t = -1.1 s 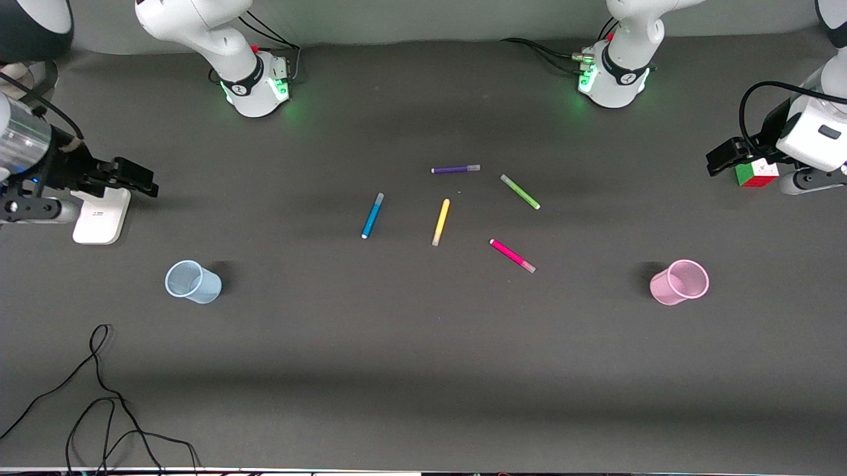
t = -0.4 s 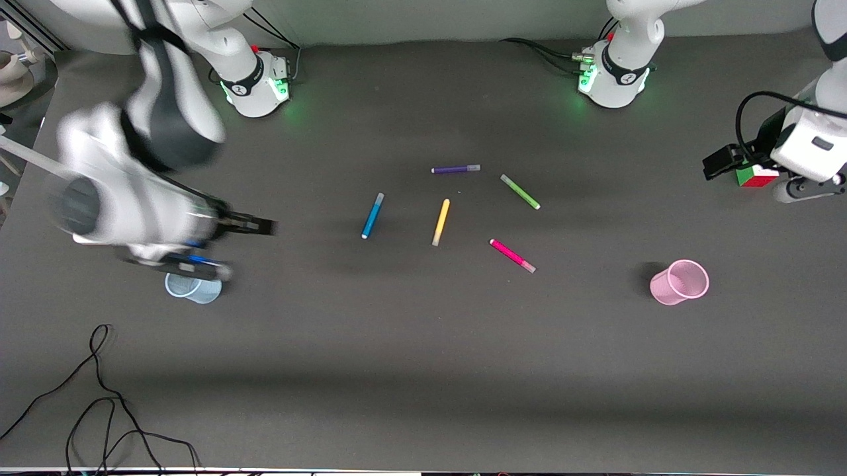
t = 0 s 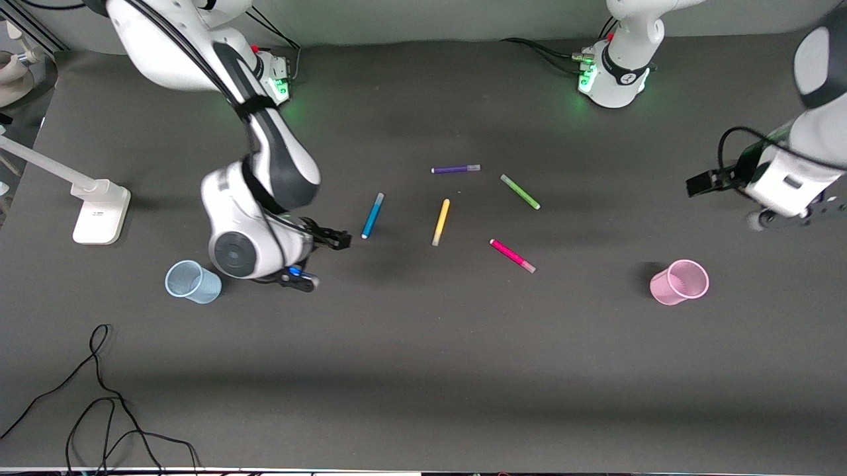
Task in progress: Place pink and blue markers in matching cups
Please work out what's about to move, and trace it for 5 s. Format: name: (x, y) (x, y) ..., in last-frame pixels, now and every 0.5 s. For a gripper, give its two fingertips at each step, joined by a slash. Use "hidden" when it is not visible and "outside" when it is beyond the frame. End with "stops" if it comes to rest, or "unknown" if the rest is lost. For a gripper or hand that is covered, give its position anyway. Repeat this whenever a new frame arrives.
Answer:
blue marker: (373, 216) (373, 216) (373, 216) (360, 220) (347, 224) (271, 242) (183, 270) (175, 287) (182, 286) (190, 282) (193, 282)
pink marker: (512, 255) (512, 255) (512, 255) hidden hidden hidden hidden hidden (704, 245) (707, 250) (694, 260)
robot's left gripper: (691, 193)/(740, 184) (611, 233)/(650, 219) (510, 248)/(541, 227) (496, 252)/(521, 227) (481, 253)/(499, 231) (486, 246)/(495, 235) (497, 248)/(501, 243) (564, 237)/(569, 232) (700, 218)/(703, 211) (704, 237)/(705, 230) (703, 244)/(702, 238)
robot's right gripper: (308, 224)/(343, 234) (334, 226)/(365, 237) (349, 223)/(376, 234) (363, 227)/(369, 229) (360, 229)/(366, 231) (259, 256)/(266, 258) (157, 294)/(165, 294) (167, 303)/(175, 302) (168, 301)/(182, 300) (148, 300)/(191, 297) (136, 282)/(179, 280)

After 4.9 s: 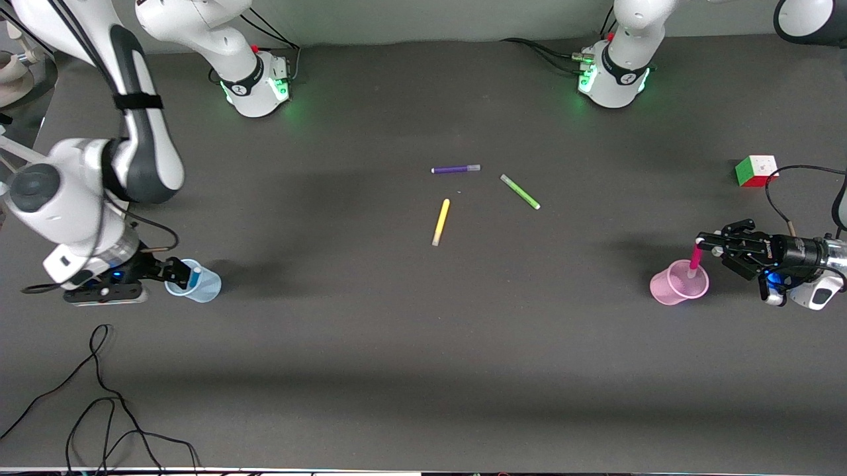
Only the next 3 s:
pink marker: (696, 258) (686, 268) (676, 277) stops
robot's left gripper: (701, 243)/(700, 237) (699, 246)/(698, 240) (710, 260)/(708, 234) (724, 249)/(756, 228) (710, 219)/(757, 201) (720, 194)/(772, 182) (726, 191)/(780, 182)
robot's right gripper: (141, 288)/(183, 285) (109, 239)/(155, 235) (89, 217)/(135, 212) (90, 219)/(138, 214) stops

